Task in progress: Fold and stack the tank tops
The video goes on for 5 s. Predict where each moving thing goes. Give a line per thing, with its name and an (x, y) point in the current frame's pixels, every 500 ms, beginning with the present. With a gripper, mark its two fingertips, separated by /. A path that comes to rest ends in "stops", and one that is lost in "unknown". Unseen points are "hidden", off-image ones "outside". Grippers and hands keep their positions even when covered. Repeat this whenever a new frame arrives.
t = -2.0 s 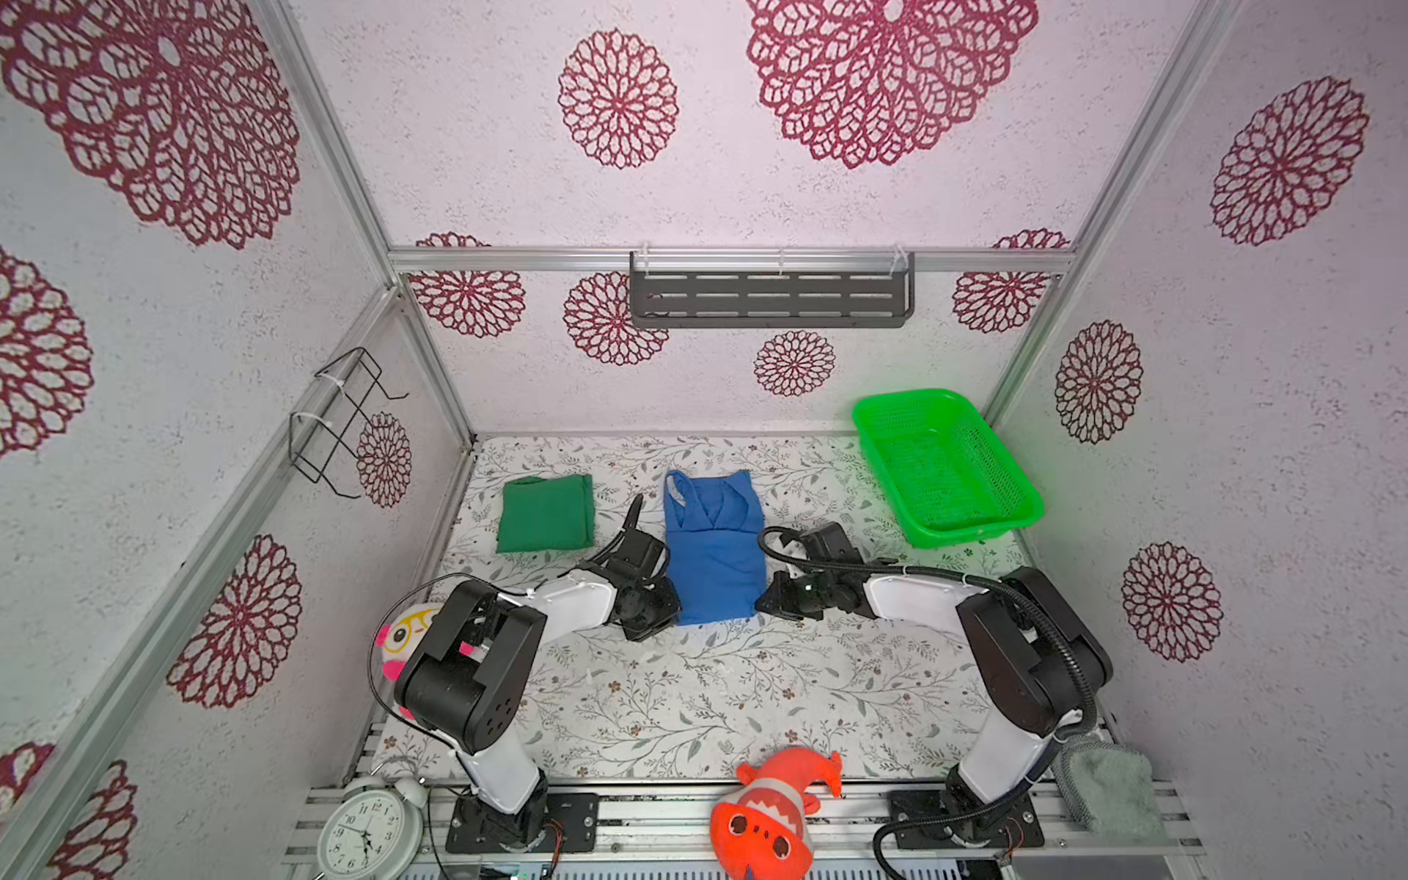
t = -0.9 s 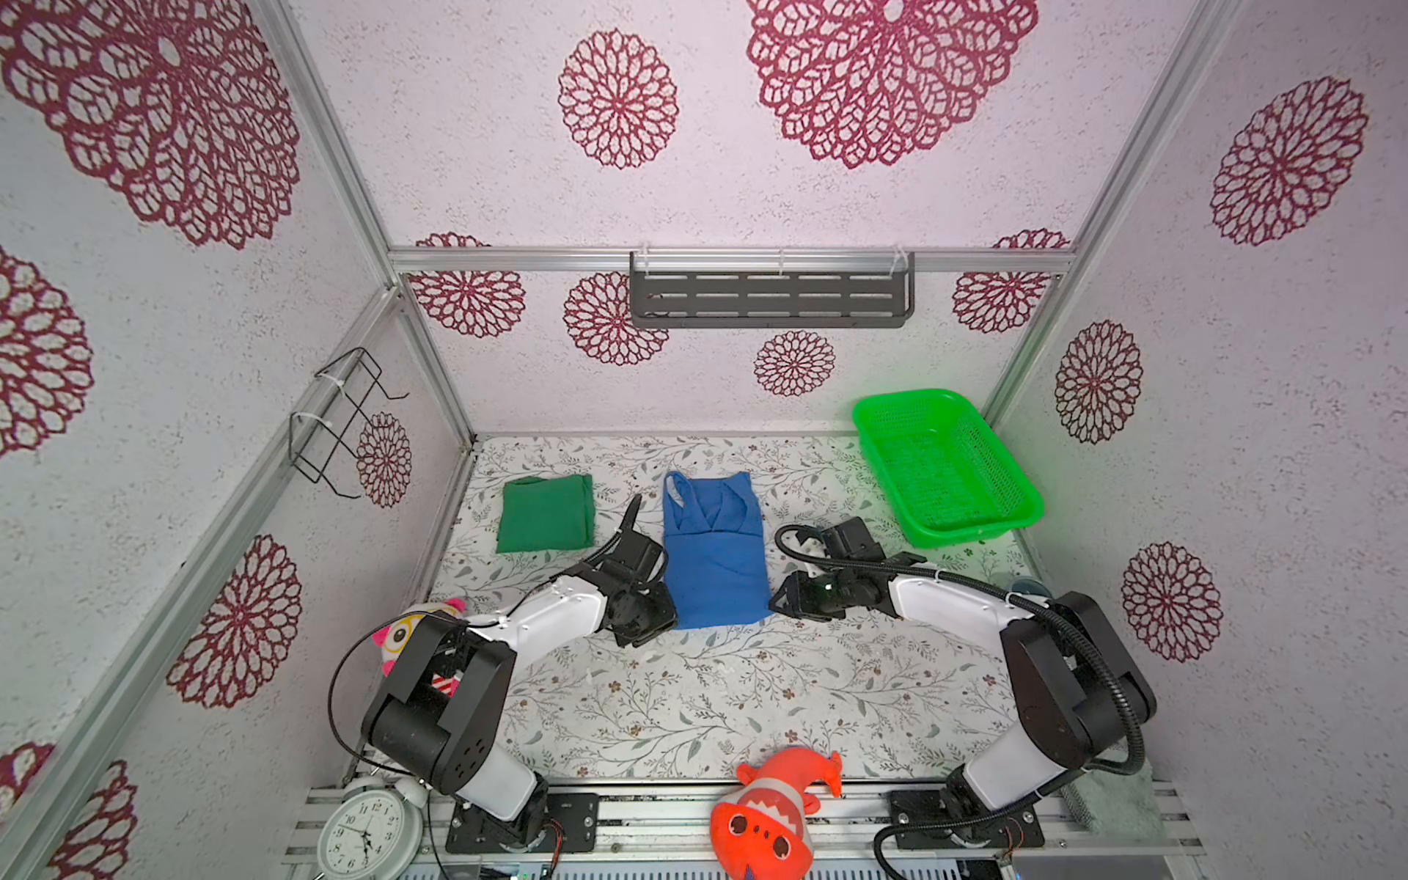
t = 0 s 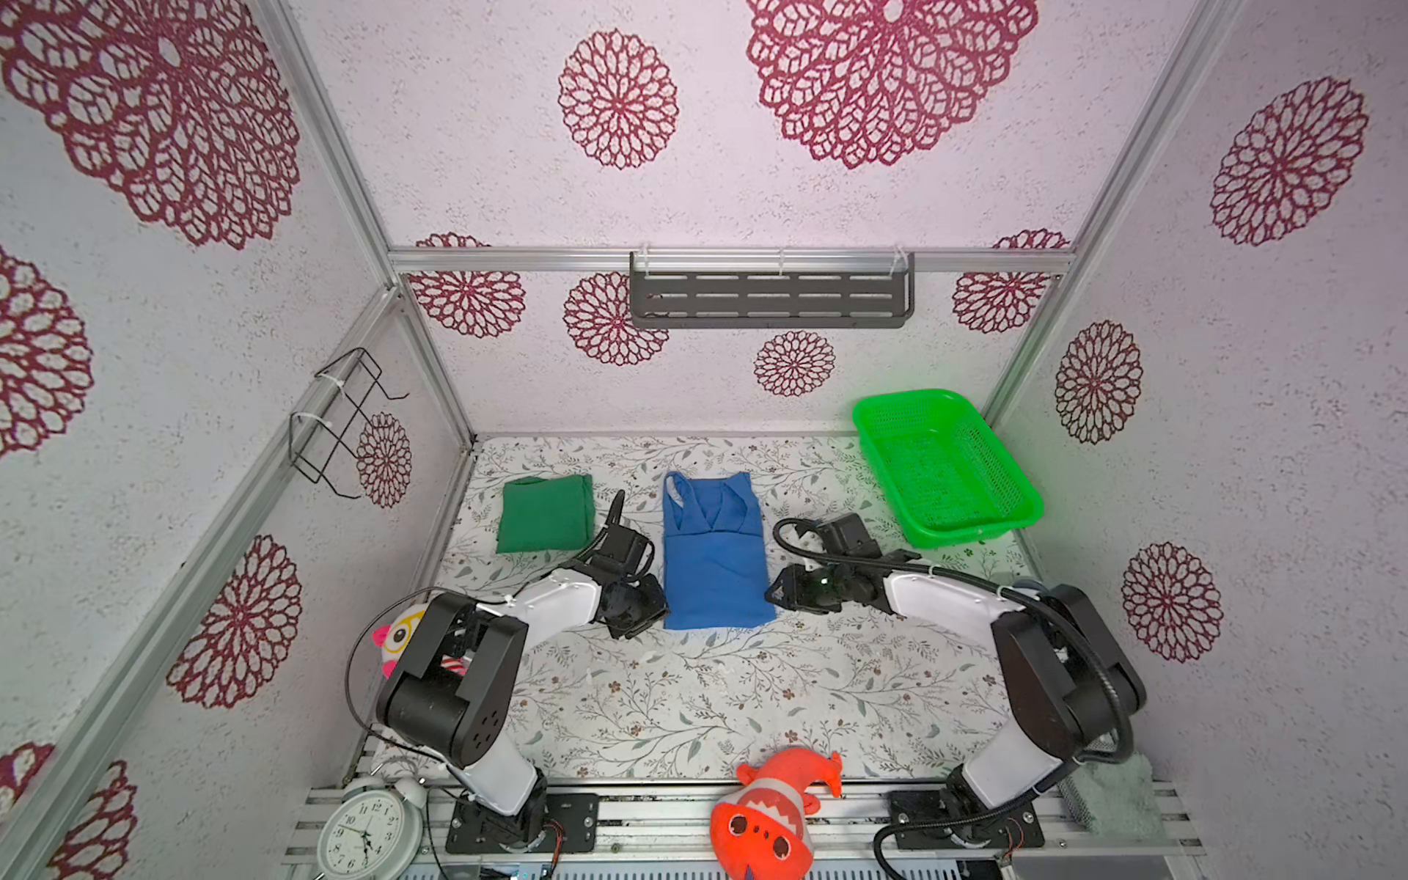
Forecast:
blue tank top: (715, 550) (715, 550) (715, 550) (715, 552) (706, 575) (702, 591) (699, 584) (695, 572) (692, 561) stops
robot's left gripper: (652, 623)/(669, 612) (655, 647)/(678, 624) (673, 632)/(688, 612) (675, 625)/(676, 623) (664, 647)/(665, 645) (652, 657)/(653, 656) (638, 611)/(640, 610) (640, 560)/(642, 559) (640, 537)/(641, 536) (615, 514)/(633, 501) (652, 518)/(669, 506)
robot's right gripper: (765, 597)/(782, 600) (768, 625)/(789, 634) (748, 616)/(766, 626) (759, 623)/(764, 626) (762, 642)/(763, 642) (773, 649)/(773, 649) (765, 597)/(766, 597) (764, 554)/(764, 554) (755, 534)/(756, 534) (761, 501)/(778, 503) (712, 532)/(723, 532)

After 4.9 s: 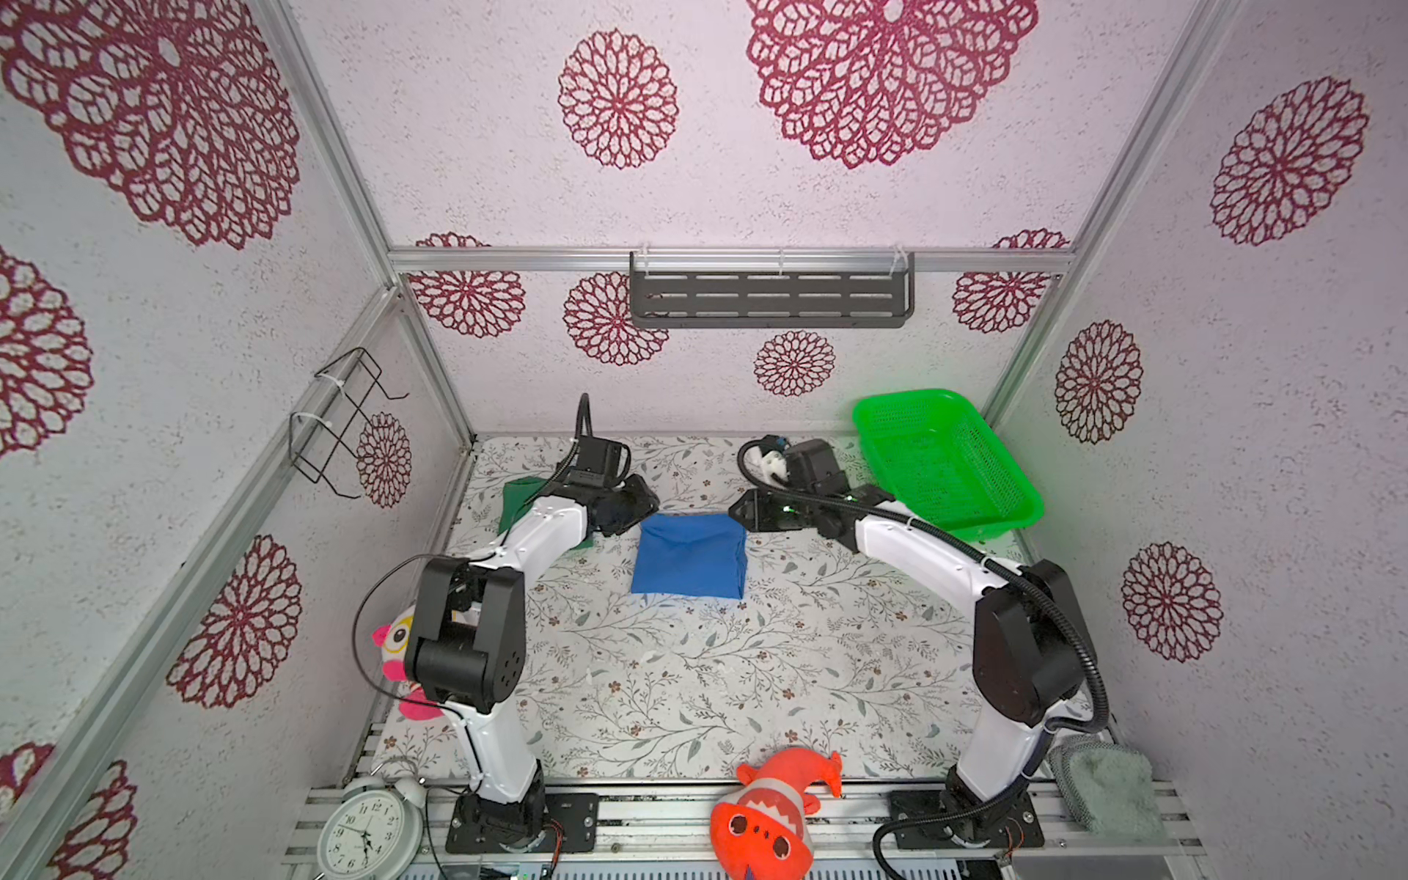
blue tank top: (691, 554) (695, 556) (714, 571) stops
robot's left gripper: (639, 512)/(657, 500) (656, 518)/(671, 507) (628, 511)/(659, 491) (677, 557)/(696, 545) (686, 538)/(705, 527) (678, 595)/(697, 584) (673, 567)/(695, 557) (636, 600)/(674, 573) (650, 607)/(682, 581) (656, 603)/(685, 577) (682, 597)/(701, 573)
robot's right gripper: (731, 512)/(742, 512) (740, 578)/(751, 580) (764, 540)/(783, 542) (738, 568)/(751, 568) (743, 545)/(758, 544) (726, 544)/(739, 543) (726, 530)/(740, 528) (715, 576)/(729, 572) (740, 540)/(753, 538) (727, 564)/(739, 563) (726, 561)/(737, 560)

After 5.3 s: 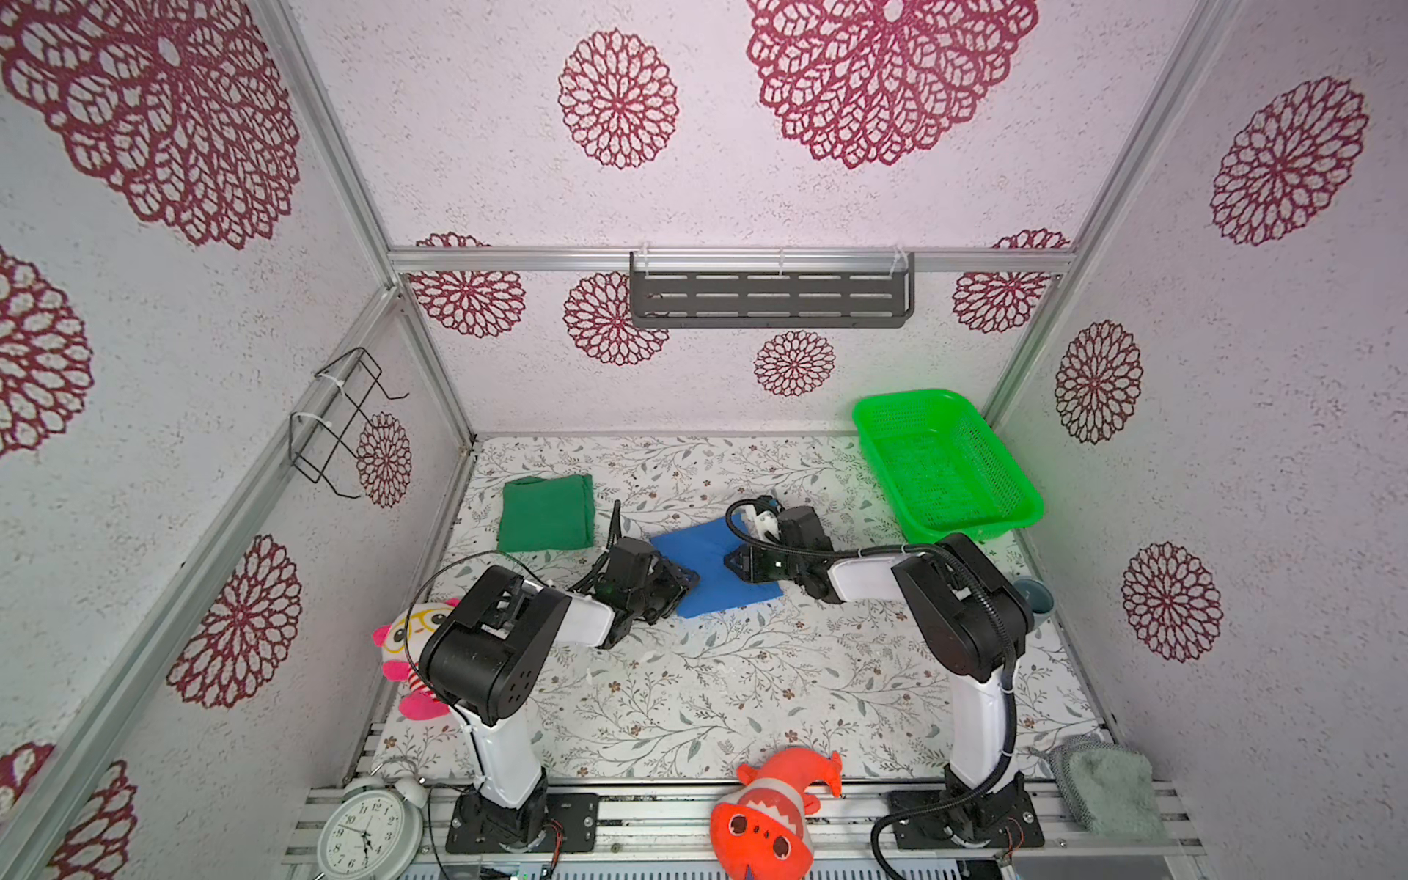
blue tank top: (713, 565) (695, 554) (678, 543) (638, 528) (594, 508) (590, 497) (559, 499) (550, 505) stops
robot's left gripper: (684, 590)/(695, 578) (675, 577)/(676, 577) (649, 533)/(651, 533) (615, 507)/(617, 507) (585, 483)/(587, 483) (579, 466)/(581, 466) (538, 485)/(539, 485) (511, 506)/(512, 506) (458, 504)/(509, 491) (468, 512)/(528, 496) (494, 556)/(549, 544)
robot's right gripper: (726, 561)/(737, 560) (718, 564)/(730, 563) (731, 544)/(745, 544) (739, 560)/(754, 560) (747, 565)/(762, 565) (753, 568)/(767, 568) (755, 571)/(770, 571) (760, 577)/(775, 577) (778, 556)/(804, 554) (859, 552)/(914, 546) (891, 567)/(948, 570)

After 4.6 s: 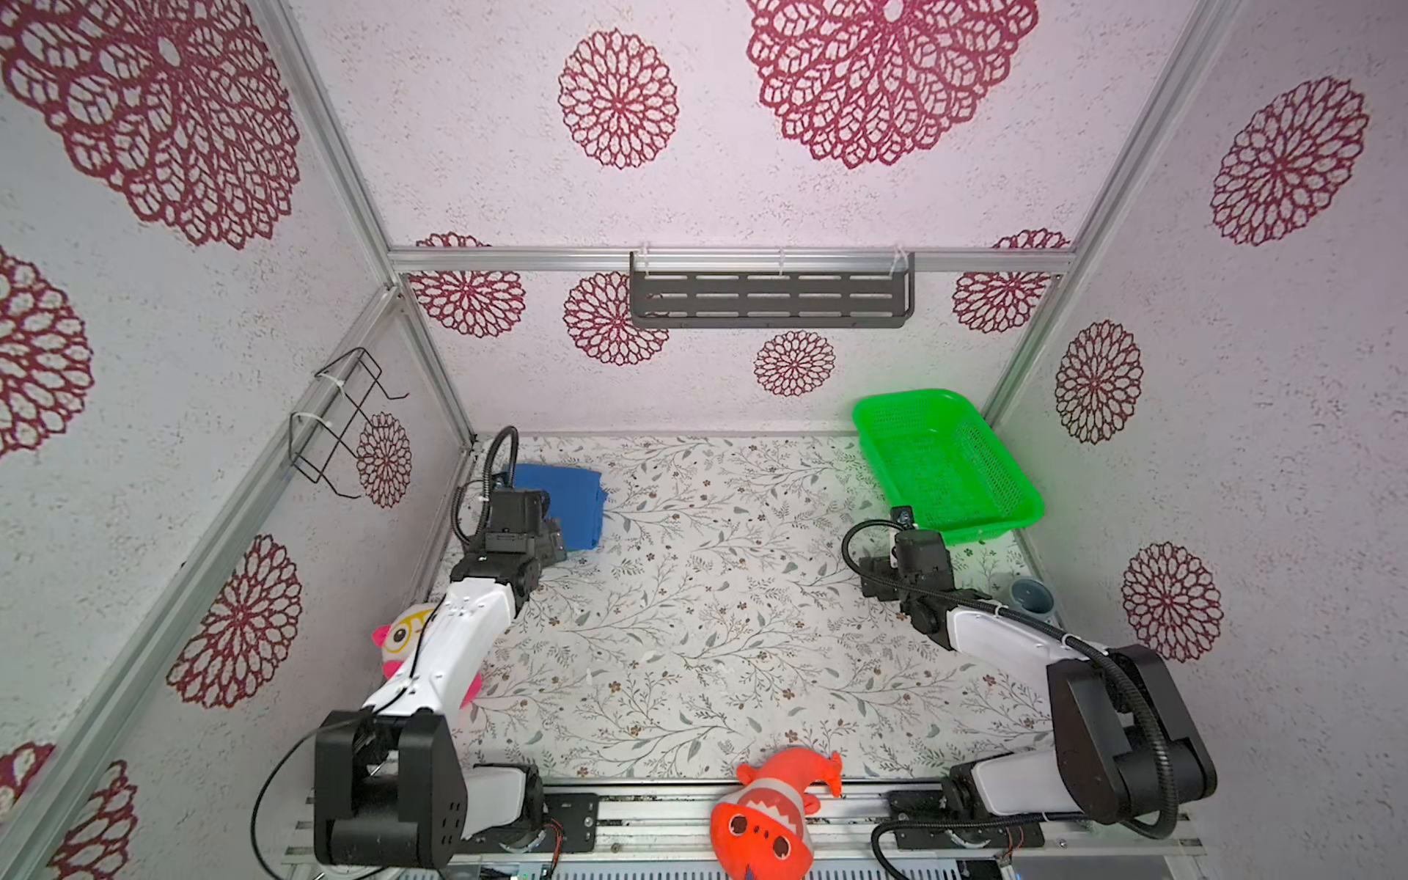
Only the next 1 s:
robot's right gripper: (869, 565)/(923, 560) (896, 560)/(953, 564) (923, 560)/(980, 572)

